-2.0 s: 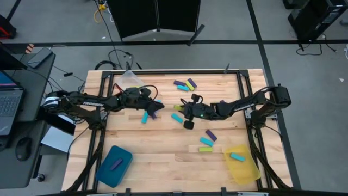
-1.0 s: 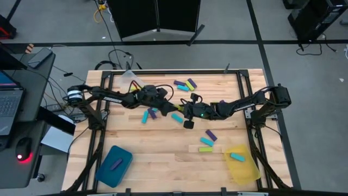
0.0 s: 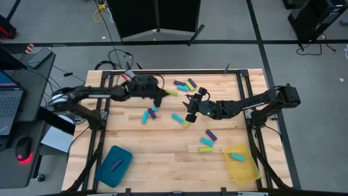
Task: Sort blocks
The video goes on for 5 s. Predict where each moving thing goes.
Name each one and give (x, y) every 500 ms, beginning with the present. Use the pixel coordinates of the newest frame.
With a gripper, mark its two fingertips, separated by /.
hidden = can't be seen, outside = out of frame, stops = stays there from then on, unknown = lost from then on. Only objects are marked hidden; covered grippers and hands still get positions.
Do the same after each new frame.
lime green block: (172, 93) (141, 82) (137, 83) hidden (132, 96) stops
robot's left gripper: (168, 92)/(169, 93) (139, 83)/(141, 84) (133, 85)/(134, 85) (131, 85)/(134, 86) (129, 83)/(133, 84) (125, 77)/(129, 80) (140, 84)/(141, 84) (131, 80)/(131, 80) (144, 82)/(145, 82) (149, 86)/(149, 87) (149, 87)/(149, 87)
robot's right gripper: (183, 102)/(186, 95) (185, 101)/(188, 95) (185, 100)/(188, 95) (185, 100)/(188, 95) (185, 100)/(188, 94) (185, 99)/(188, 94) (185, 100)/(185, 99) (185, 99)/(185, 99) (186, 94)/(187, 92) (186, 93)/(187, 90) (183, 92)/(185, 87)

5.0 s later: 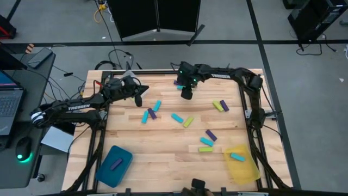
turquoise block: (183, 88) (183, 88) (183, 88) (184, 91) (189, 101) (204, 119) hidden (233, 156) hidden (236, 164) (236, 164)
robot's right gripper: (183, 92)/(185, 87) (185, 92)/(187, 86) (185, 93)/(186, 88) (187, 95)/(187, 92) (193, 106)/(194, 103) (211, 126)/(212, 122) (232, 137)/(235, 134) (237, 161)/(239, 158) (241, 170)/(244, 167) (240, 169)/(242, 164) (241, 150)/(244, 143)

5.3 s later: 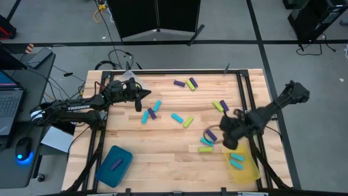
turquoise block: (145, 117) (145, 117) (145, 117) (145, 117) (145, 117) (146, 117) (144, 117) (150, 119) (164, 122) (179, 125) (181, 125)
robot's left gripper: (151, 92)/(151, 92) (153, 100)/(153, 101) (150, 108)/(151, 108) (148, 115)/(149, 118) (141, 116)/(146, 120) (140, 117)/(144, 121) (138, 119)/(140, 121) (153, 120)/(154, 123) (170, 123)/(169, 125) (180, 126)/(179, 127) (181, 124)/(179, 125)
robot's right gripper: (226, 133)/(228, 128) (202, 121)/(202, 119) (198, 116)/(199, 113) (197, 115)/(198, 111) (197, 114)/(197, 111) (196, 114)/(197, 111) (196, 114)/(197, 111) (186, 115)/(186, 111) (182, 119)/(181, 113) (183, 126)/(181, 120) (183, 126)/(182, 123)

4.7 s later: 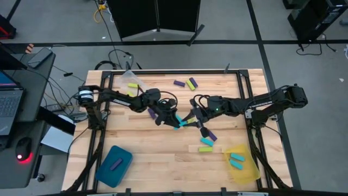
turquoise block: (180, 125) (188, 127) (200, 130) hidden (236, 154) stops
turquoise block: (238, 157) (238, 157) (238, 157) hidden (238, 160) (241, 164) stops
robot's left gripper: (181, 125)/(179, 126) (182, 120)/(179, 123) (183, 110)/(179, 116) (184, 107)/(180, 113) (183, 104)/(180, 110) (184, 101)/(180, 108) (182, 99)/(178, 105) (179, 100)/(178, 103) (175, 101)/(175, 102) (174, 107)/(174, 107) (174, 107)/(174, 108)
robot's right gripper: (183, 126)/(181, 122) (186, 125)/(185, 122) (218, 140)/(218, 137) (241, 155)/(241, 153) (244, 162)/(245, 160) (240, 162)/(241, 156) (234, 148)/(234, 147) (215, 120)/(215, 120) (210, 106)/(211, 104) (212, 107)/(216, 103) (213, 107)/(217, 103)

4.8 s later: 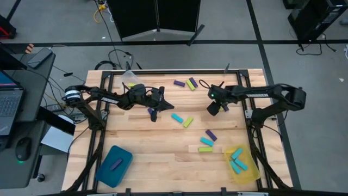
lime green block: (218, 106) (218, 106) (198, 101) (186, 99) (185, 100) (185, 101) (184, 102) (184, 102) (175, 98) (151, 89) (137, 83)
robot's left gripper: (174, 107)/(174, 108) (174, 107)/(174, 108) (175, 106)/(175, 106) (178, 101)/(178, 107) (184, 100)/(183, 108) (185, 102)/(183, 110) (186, 102)/(185, 109) (186, 103)/(186, 107) (181, 96)/(181, 100) (147, 88)/(148, 91) (132, 83)/(134, 86)
robot's right gripper: (214, 106)/(218, 102) (212, 107)/(214, 104) (189, 97)/(190, 94) (183, 101)/(183, 98) (182, 103)/(182, 99) (182, 103)/(182, 99) (182, 104)/(182, 99) (182, 104)/(183, 100) (184, 103)/(185, 93) (187, 105)/(188, 95) (187, 105)/(188, 96)

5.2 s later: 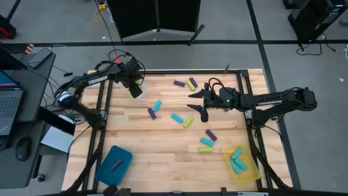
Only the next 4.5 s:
robot's left gripper: (134, 86)/(135, 89) (137, 90)/(139, 93) (140, 87)/(143, 92) (152, 89)/(154, 94) (157, 97)/(159, 103) (157, 97)/(159, 103) (157, 97)/(160, 102) (156, 96)/(159, 100) (161, 99)/(164, 102) (164, 100)/(166, 103)
robot's right gripper: (187, 105)/(188, 97) (187, 106)/(188, 97) (188, 103)/(190, 95) (188, 93)/(192, 87) (180, 89)/(183, 82) (181, 88)/(183, 82) (182, 87)/(183, 85) (180, 90)/(181, 87) (174, 102)/(174, 99) (170, 104)/(170, 101)

